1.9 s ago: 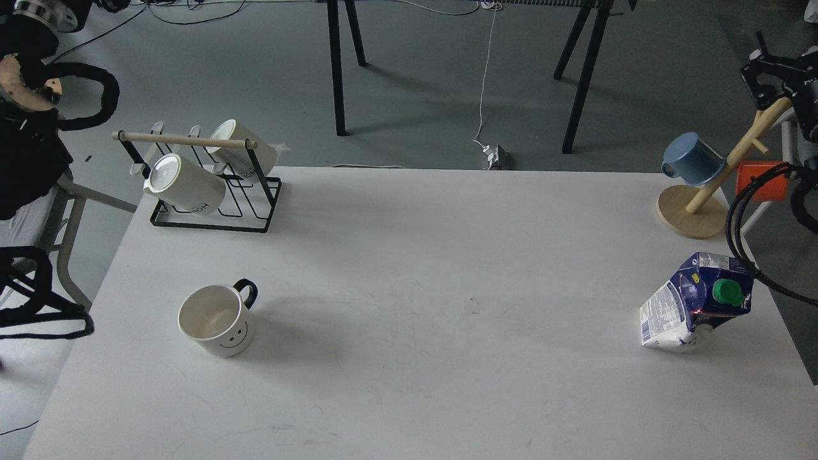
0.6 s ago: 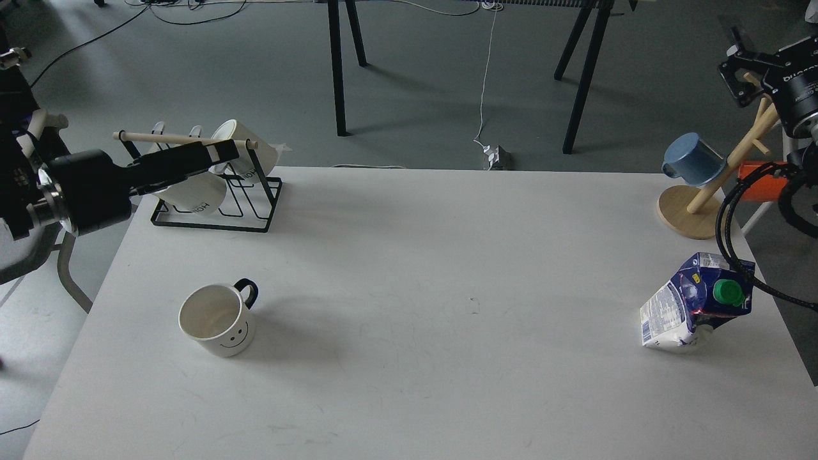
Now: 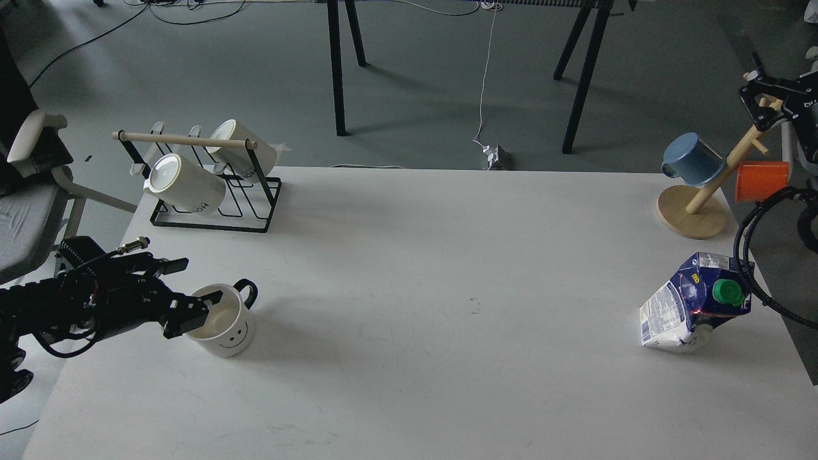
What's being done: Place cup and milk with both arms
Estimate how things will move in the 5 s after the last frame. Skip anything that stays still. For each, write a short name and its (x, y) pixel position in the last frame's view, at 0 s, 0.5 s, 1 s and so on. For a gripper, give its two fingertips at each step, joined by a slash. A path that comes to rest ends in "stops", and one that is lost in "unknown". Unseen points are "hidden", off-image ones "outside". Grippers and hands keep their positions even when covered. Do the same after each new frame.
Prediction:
white mug with black handle: (219, 319) (214, 323) (225, 318) (340, 293) (438, 315) (457, 345) stops
robot's left gripper: (215, 289)/(185, 260) (201, 297)/(184, 282) (201, 302)/(199, 301) (320, 258)/(319, 257) (461, 272)/(459, 269) (452, 319)/(445, 308) (457, 294)/(432, 261) (322, 0)/(312, 40) outside outside outside/(146, 6)
robot's right gripper: outside/(759, 55) outside/(763, 59) outside/(763, 60) outside/(790, 73) outside outside outside outside/(786, 92) outside/(781, 207) outside/(750, 348) (743, 351)/(678, 356)

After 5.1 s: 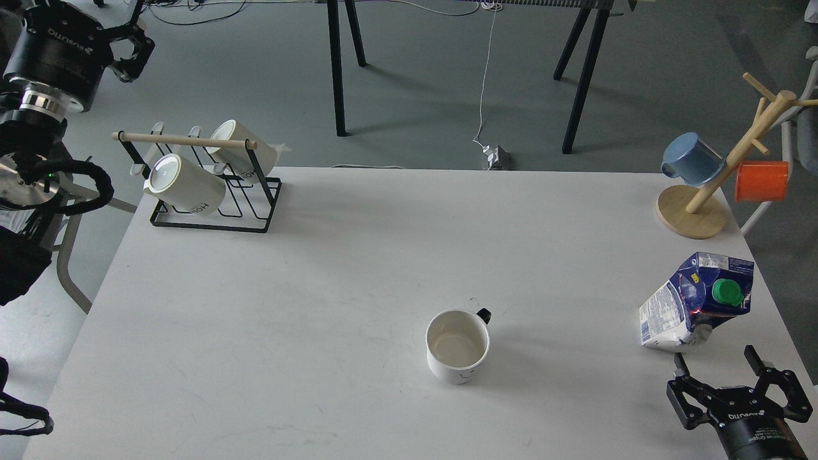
blue and white milk carton: (694, 300) (694, 300) (694, 300) (693, 300) (681, 295) (626, 280) (530, 308) (517, 308) stops
robot's left gripper: outside/(148, 6) outside/(153, 7) outside/(144, 5) outside/(136, 10) outside/(119, 1) outside/(113, 4) outside/(100, 1) outside outside/(100, 3) outside/(96, 1) outside/(106, 5)
robot's right gripper: (743, 349)/(678, 355) (737, 339)/(672, 346) (724, 324)/(661, 332) (718, 308)/(663, 312) (698, 300)/(675, 302) (633, 281)/(612, 285) (531, 307)/(511, 316) (537, 309)/(491, 328) (539, 321)/(486, 343) (610, 355)/(556, 383) outside/(740, 153)

